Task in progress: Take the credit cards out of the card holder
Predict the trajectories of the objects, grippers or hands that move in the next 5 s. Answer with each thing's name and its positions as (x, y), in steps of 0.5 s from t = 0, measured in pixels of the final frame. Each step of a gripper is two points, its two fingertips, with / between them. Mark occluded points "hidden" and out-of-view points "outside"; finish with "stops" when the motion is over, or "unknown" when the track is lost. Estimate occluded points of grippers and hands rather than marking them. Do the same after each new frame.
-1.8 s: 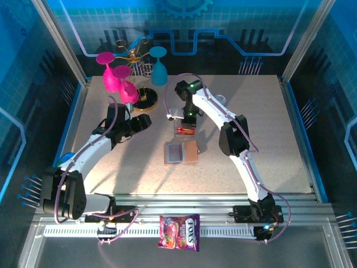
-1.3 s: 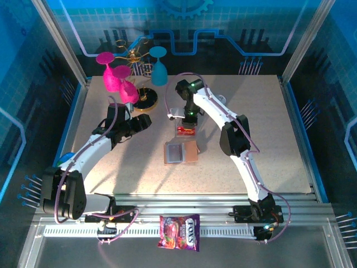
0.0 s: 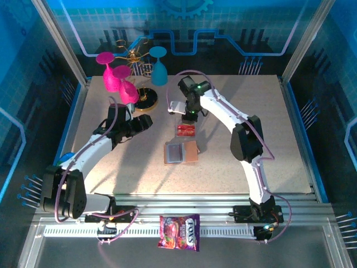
robot's left gripper: (142, 126)/(151, 121) (162, 137)/(167, 134) (166, 144)/(168, 143) (166, 148)/(166, 148) (166, 150)/(166, 150) (166, 150)/(166, 150) (166, 150)/(166, 150) (169, 147)/(171, 145) (170, 150)/(173, 148) (173, 149)/(175, 147) (175, 149)/(179, 146)
robot's right gripper: (186, 123)/(186, 119) (184, 126)/(188, 124) (178, 143)/(180, 143) (173, 148)/(177, 148) (173, 151)/(179, 152) (175, 152)/(181, 153) (177, 153)/(182, 155) (178, 153)/(183, 155) (178, 153)/(183, 155) (178, 152)/(182, 154) (183, 144)/(188, 146)

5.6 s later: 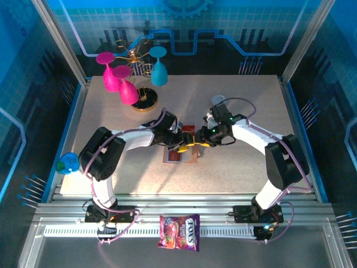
robot's left gripper: (188, 149)/(194, 145) (187, 150)/(194, 144) (177, 141)/(183, 136) (169, 147)/(173, 144) (169, 149)/(171, 148) (168, 152)/(170, 151) (168, 152)/(169, 151) (168, 152)/(170, 152) (168, 153)/(170, 152) (167, 154)/(168, 153) (172, 153)/(173, 153)
robot's right gripper: (195, 142)/(201, 144) (196, 142)/(202, 144) (187, 144)/(192, 145) (178, 149)/(183, 151) (177, 152)/(180, 153) (176, 153)/(180, 154) (176, 153)/(181, 154) (177, 153)/(181, 155) (179, 150)/(184, 151) stops

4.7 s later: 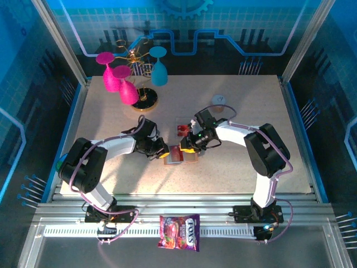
red credit card: (177, 153) (177, 153) (177, 153) (177, 153) (178, 153) (183, 152) (186, 152) (185, 151) (186, 148) (187, 139) (189, 130)
robot's left gripper: (167, 154)/(169, 153) (170, 156)/(171, 156) (170, 156)/(170, 156) (170, 156)/(170, 156) (170, 156)/(170, 156) (170, 156)/(170, 156) (170, 156)/(170, 156) (169, 156)/(170, 155) (168, 152)/(170, 151) (162, 145)/(164, 144) (160, 147)/(162, 145)
robot's right gripper: (181, 149)/(185, 151) (181, 151)/(184, 152) (181, 153)/(185, 155) (181, 154)/(183, 155) (182, 154)/(183, 154) (189, 154)/(189, 154) (192, 152)/(192, 153) (188, 152)/(189, 152) (188, 149)/(189, 149) (191, 138)/(191, 138) (195, 128)/(195, 128)

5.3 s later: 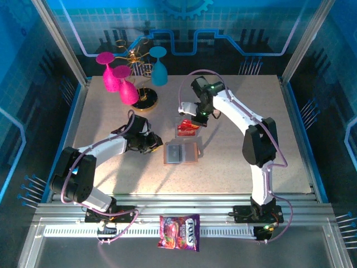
robot's left gripper: (159, 147)/(162, 145) (159, 146)/(161, 144) (158, 145)/(160, 143) (159, 146)/(161, 144) (163, 151)/(165, 149) (166, 149)/(168, 148) (167, 150)/(169, 148) (167, 148)/(169, 146) (167, 153)/(167, 152) stops
robot's right gripper: (194, 124)/(194, 124) (190, 124)/(190, 124) (190, 128)/(190, 127) (190, 127)/(190, 124) (186, 127)/(188, 124) (183, 133)/(186, 132) (180, 142)/(182, 142) (175, 148)/(177, 149) (175, 151)/(178, 152) (175, 152)/(179, 154) (176, 153)/(181, 155)

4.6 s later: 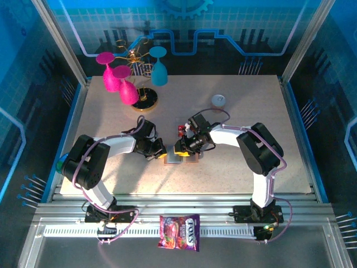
robot's left gripper: (166, 154)/(166, 154) (166, 154)/(166, 154) (166, 154)/(166, 154) (168, 150)/(170, 149) (169, 152)/(172, 150) (169, 153)/(173, 150) (171, 153)/(174, 151) (172, 151)/(175, 149) (179, 146)/(183, 144) (186, 153)/(191, 151) (188, 154)/(194, 151)
robot's right gripper: (175, 153)/(179, 154) (176, 153)/(181, 155) (176, 154)/(181, 155) (176, 154)/(181, 155) (178, 154)/(182, 156) (177, 154)/(182, 156) (177, 154)/(182, 156) (179, 151)/(184, 153) (187, 144)/(192, 146) (191, 142)/(196, 145) (192, 142)/(196, 145)

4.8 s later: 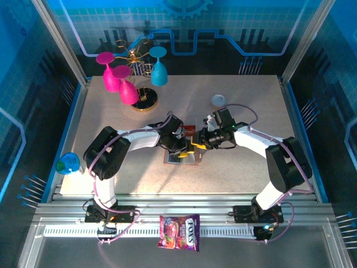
robot's left gripper: (188, 155)/(193, 152) (187, 152)/(194, 149) (178, 145)/(184, 142) (172, 150)/(174, 148) (171, 150)/(172, 149) (171, 151)/(173, 150) stops
robot's right gripper: (192, 143)/(196, 145) (192, 141)/(197, 143) (188, 143)/(193, 146) (180, 150)/(185, 152) (177, 153)/(181, 155) (176, 153)/(180, 154) (177, 154)/(181, 155) (178, 154)/(182, 155) (178, 154)/(183, 156) (178, 152)/(183, 154) (180, 152)/(183, 153)

